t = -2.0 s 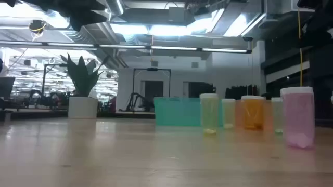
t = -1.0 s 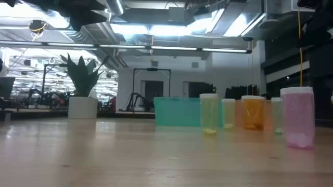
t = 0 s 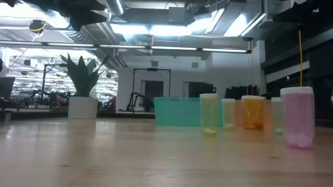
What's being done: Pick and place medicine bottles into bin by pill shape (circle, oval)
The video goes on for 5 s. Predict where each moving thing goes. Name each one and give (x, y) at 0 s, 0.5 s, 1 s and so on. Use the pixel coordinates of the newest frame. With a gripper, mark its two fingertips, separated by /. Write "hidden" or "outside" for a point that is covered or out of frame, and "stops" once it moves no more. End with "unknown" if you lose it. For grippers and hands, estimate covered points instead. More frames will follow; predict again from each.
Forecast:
green pill bottle: (279, 116) (279, 116) (279, 116) (279, 116) (279, 116) (279, 116) (279, 116) (274, 93) (256, 63) (240, 70) hidden
robot's left gripper: (107, 20)/(105, 9) (107, 19)/(104, 11) (112, 28)/(110, 20) (126, 39)/(125, 33) stops
robot's right gripper: outside/(278, 15) outside/(279, 15) outside/(278, 6) (300, 27)/(286, 46) (297, 65)/(284, 75) (303, 103)/(286, 104) (290, 105)/(277, 106) (295, 95)/(287, 98) (244, 43)/(240, 44) (245, 85)/(244, 85) (247, 101)/(246, 101)

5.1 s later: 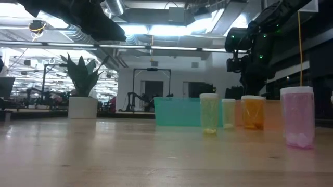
robot's right gripper: (247, 102)/(246, 102) (246, 102)/(245, 102) (235, 69)/(235, 74) (241, 59)/(235, 66) (223, 65)/(227, 68) (256, 51)/(253, 62) (256, 50)/(253, 62) (246, 56)/(243, 66) (235, 64)/(235, 70) (239, 78)/(236, 81) (239, 94)/(233, 95)

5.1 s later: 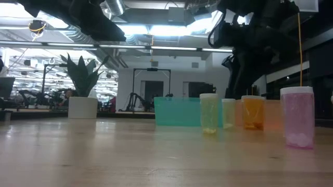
pale yellow pill bottle: (228, 114) (228, 114) (228, 114) (228, 112) (228, 101) (227, 91) (243, 92) (263, 96) hidden hidden hidden
robot's right gripper: (236, 92)/(230, 93) (224, 87)/(222, 87) (229, 87)/(225, 90) (239, 98)/(234, 99) (227, 109)/(224, 108) (226, 88)/(224, 89) (255, 59)/(258, 58) (260, 90)/(265, 90) (261, 103)/(266, 103) (259, 104)/(270, 104) (235, 77)/(243, 79)

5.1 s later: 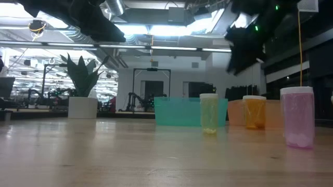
yellow pill bottle: (209, 114) (209, 114) (209, 114) (209, 114) (209, 114) (208, 114) (207, 111) (219, 78) (247, 70) hidden hidden
robot's right gripper: (226, 66)/(233, 70) (218, 34)/(212, 45) (237, 97)/(224, 100) (224, 106)/(209, 108) (215, 96)/(200, 100) (212, 105)/(198, 107) (205, 104)/(196, 106) (208, 64)/(206, 66) (250, 59)/(252, 60) (258, 85)/(261, 86) (255, 97)/(259, 98)

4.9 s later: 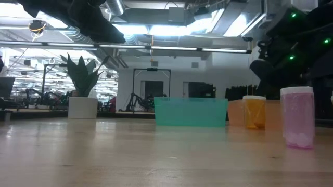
robot's right gripper: (256, 96)/(260, 97) (254, 103)/(257, 103) (253, 104)/(258, 104) (253, 105)/(259, 105) (249, 99)/(255, 99) (248, 92)/(254, 92) (244, 94)/(250, 94) (241, 98)/(247, 98) stops

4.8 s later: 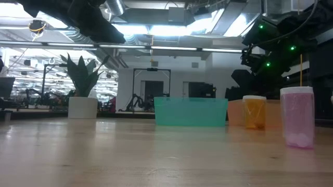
robot's right gripper: (242, 98)/(248, 98) (241, 98)/(250, 98) (237, 92)/(246, 93) (239, 68)/(244, 76) (301, 28)/(285, 51) outside/(293, 61) (317, 64)/(281, 72) (318, 53)/(279, 64) (332, 67)/(278, 78) (319, 104)/(264, 106) outside/(268, 109)

